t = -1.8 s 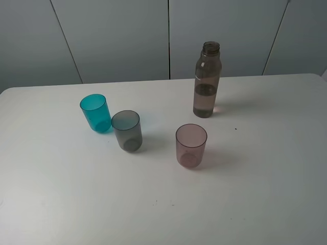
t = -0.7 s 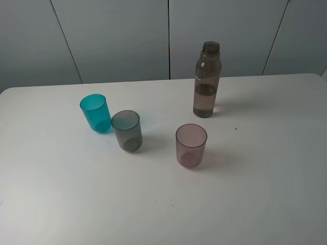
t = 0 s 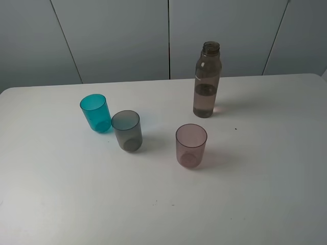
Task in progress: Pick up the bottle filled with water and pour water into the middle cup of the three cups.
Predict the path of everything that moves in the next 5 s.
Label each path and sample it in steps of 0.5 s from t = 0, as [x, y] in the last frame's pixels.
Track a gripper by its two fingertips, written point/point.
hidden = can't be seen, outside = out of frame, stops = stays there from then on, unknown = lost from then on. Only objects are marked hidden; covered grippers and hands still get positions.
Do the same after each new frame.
black robot gripper: outside outside outside outside [263, 78]/[263, 73] [244, 90]/[245, 86] [226, 103]/[227, 99] [216, 105]/[222, 101] [207, 106]/[219, 101] [198, 106]/[216, 100] [194, 99]/[215, 92]

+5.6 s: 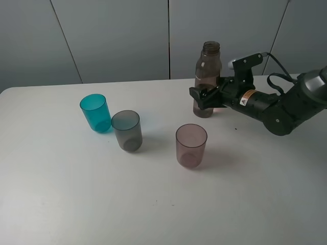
smoky brown transparent bottle: [207, 81] [207, 81] [207, 81] [207, 81] [207, 81] [207, 77] [208, 71] [207, 62] [182, 61] [167, 65] [168, 69]
black robot gripper: [190, 91]/[215, 81] [188, 89]/[213, 80] [186, 88]/[211, 79] [185, 87]/[209, 78] [186, 86]/[208, 78] [187, 83]/[207, 75] [188, 78]/[208, 69] [188, 71]/[208, 62] [166, 74]/[185, 61] [158, 80]/[174, 61] [164, 84]/[174, 60]

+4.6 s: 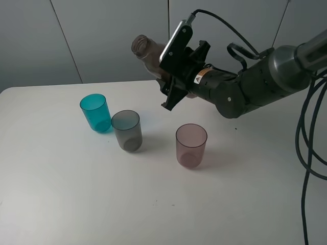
smoky brown transparent bottle: [166, 66] [167, 69] [166, 72] [162, 81] [164, 86] [166, 86] [168, 86] [169, 84] [170, 83] [170, 81] [166, 76]
black robot gripper: [157, 82]/[173, 61] [165, 84]/[174, 60] [167, 88]/[172, 63] [164, 96]/[167, 70] [166, 99]/[164, 72] [169, 99]/[164, 72] [172, 98]/[164, 72] [174, 96]/[164, 71] [176, 95]/[164, 70] [176, 92]/[163, 68] [172, 86]/[159, 62]

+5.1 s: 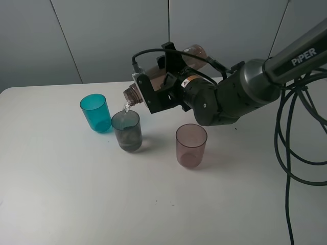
smoky brown transparent bottle: [166, 75] [166, 74] [162, 74] [157, 70] [153, 67] [152, 70] [151, 78] [164, 67] [212, 60] [238, 67] [249, 83]
black robot gripper: [171, 85]/[158, 61] [172, 84]/[157, 60] [169, 82]/[152, 62] [164, 77]/[145, 58] [160, 74]/[139, 55] [157, 80]/[143, 58] [153, 91]/[152, 64] [162, 84]/[171, 58] [195, 74]/[215, 57] [216, 77]/[239, 66] [228, 88]/[250, 81]

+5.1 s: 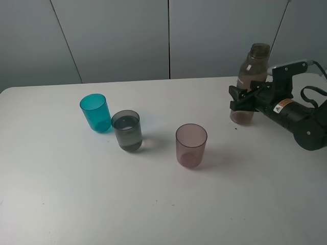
black robot gripper: [229, 89]/[251, 83] [228, 93]/[254, 86] [227, 97]/[257, 89] [242, 103]/[279, 97] [272, 75]/[285, 71] outside outside outside outside outside outside

